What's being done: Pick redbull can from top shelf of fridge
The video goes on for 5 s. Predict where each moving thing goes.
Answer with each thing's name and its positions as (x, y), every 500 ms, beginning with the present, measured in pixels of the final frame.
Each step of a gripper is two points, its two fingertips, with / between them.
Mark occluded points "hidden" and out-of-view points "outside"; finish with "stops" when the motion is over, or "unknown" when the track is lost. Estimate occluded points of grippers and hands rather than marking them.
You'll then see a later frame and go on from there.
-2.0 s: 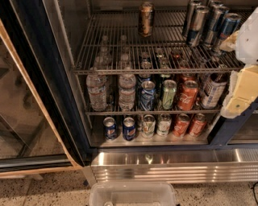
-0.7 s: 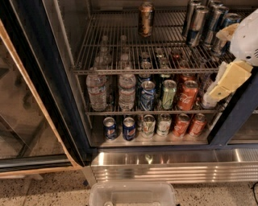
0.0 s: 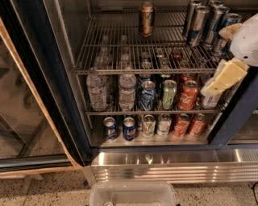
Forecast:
robot gripper: (203, 93)/(220, 33) (202, 87)/(224, 30) (200, 81)/(228, 27) (198, 75)/(232, 25) (194, 68)/(236, 23) (189, 61)/(237, 18) (184, 56)/(237, 15) (184, 54)/(240, 18) (184, 53)/(243, 22) (185, 51)/(245, 27) (186, 48)/(247, 31)

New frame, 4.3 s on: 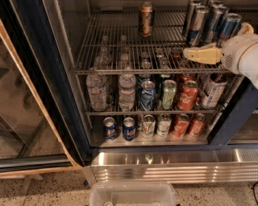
robot gripper: (185, 52)/(245, 25) (185, 49)/(247, 30) (186, 47)/(249, 35) (188, 43)/(251, 37) (191, 40)/(255, 35) (195, 39)/(249, 36) (201, 37)/(237, 35) (201, 35)/(243, 32) (203, 33)/(246, 31) (211, 32)/(238, 31) (213, 31)/(234, 30)

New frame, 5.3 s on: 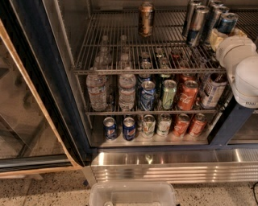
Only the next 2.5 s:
blue and silver Red Bull can: (223, 34) (223, 36) (223, 34) (224, 30) (224, 27) (225, 30)
robot gripper: (213, 31)/(235, 30) (213, 34)/(237, 33) (214, 32)/(239, 31) (214, 27)/(240, 27) (213, 24)/(240, 24) (214, 27)/(241, 27)

